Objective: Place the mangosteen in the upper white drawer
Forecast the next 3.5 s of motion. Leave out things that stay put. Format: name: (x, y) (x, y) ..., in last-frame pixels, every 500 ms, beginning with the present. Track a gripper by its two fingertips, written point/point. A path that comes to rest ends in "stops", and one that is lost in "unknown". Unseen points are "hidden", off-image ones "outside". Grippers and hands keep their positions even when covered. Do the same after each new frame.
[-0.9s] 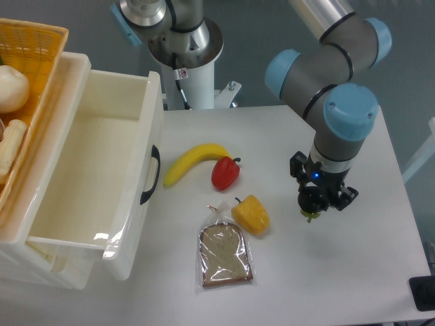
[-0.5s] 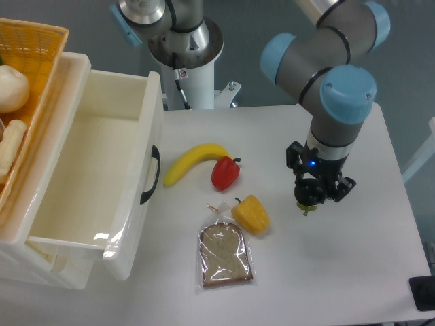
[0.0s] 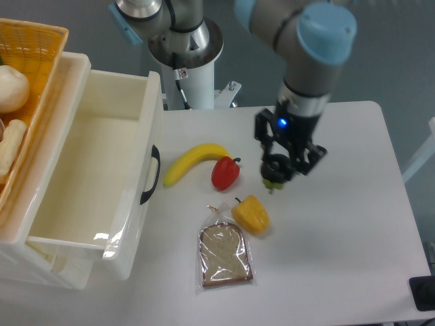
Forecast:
dark purple mangosteen: (275, 170) (198, 139) (144, 138) (111, 145) (104, 162) (98, 177) (97, 182) (97, 182)
gripper: (285, 171)/(284, 170) (199, 135)/(198, 134) (135, 128)/(134, 127) (112, 141)/(111, 138) (98, 155)/(93, 145) (104, 172)/(88, 137) (117, 173)/(94, 138) (209, 181)/(176, 152)

